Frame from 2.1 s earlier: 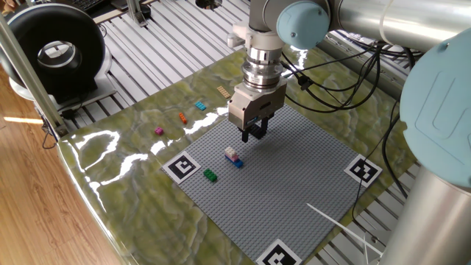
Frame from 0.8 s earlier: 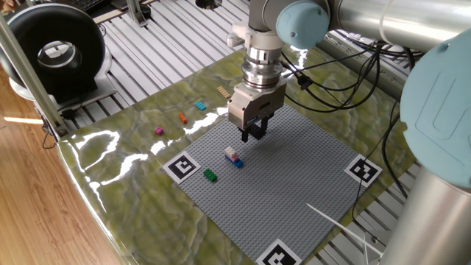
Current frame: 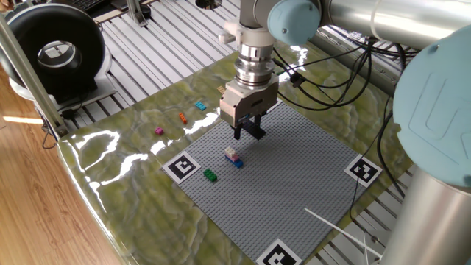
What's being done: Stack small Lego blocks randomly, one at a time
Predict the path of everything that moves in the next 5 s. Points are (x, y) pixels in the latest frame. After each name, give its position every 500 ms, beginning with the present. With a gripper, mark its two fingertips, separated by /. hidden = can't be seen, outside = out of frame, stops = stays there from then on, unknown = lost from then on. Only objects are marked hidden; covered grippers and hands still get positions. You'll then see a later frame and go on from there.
robot gripper: (237, 139)/(257, 128) (234, 138)/(254, 127) (233, 137)/(253, 126) (231, 136)/(252, 125) (231, 138)/(252, 126) (229, 140)/(250, 128) (232, 143)/(253, 130) (232, 145)/(254, 132) stops

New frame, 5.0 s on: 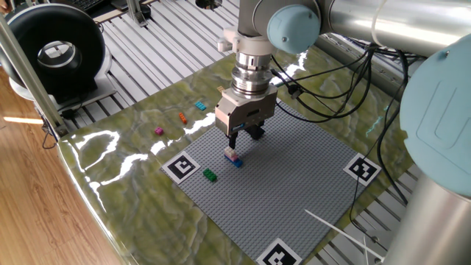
robot gripper: (232, 148)/(255, 136) (232, 148)/(255, 136) (232, 147)/(254, 135) (232, 143)/(253, 131) (228, 140)/(249, 129) (227, 138)/(249, 126) (230, 137)/(250, 125) (230, 138)/(250, 126) (230, 137)/(251, 125) (228, 135)/(249, 124) (225, 133)/(247, 122)

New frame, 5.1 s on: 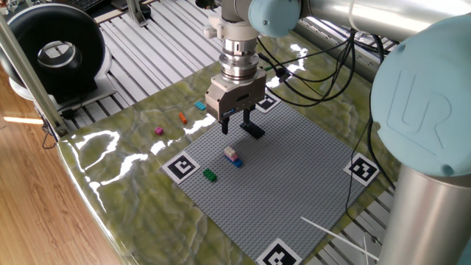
robot gripper: (224, 133)/(247, 122) (224, 135)/(245, 124) (225, 136)/(246, 125) (230, 126)/(245, 118) (238, 122)/(251, 115) (249, 120)/(255, 117) (252, 122)/(256, 120) (253, 125)/(257, 123) (254, 129)/(258, 126) (255, 133)/(260, 131) (256, 134)/(261, 132)

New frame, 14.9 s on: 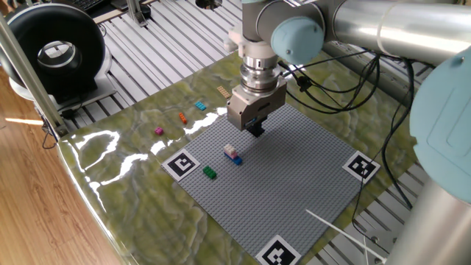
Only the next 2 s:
robot gripper: (254, 135)/(258, 132) (256, 132)/(261, 130) (239, 107)/(244, 105) (231, 94)/(235, 92) (227, 88)/(232, 86)

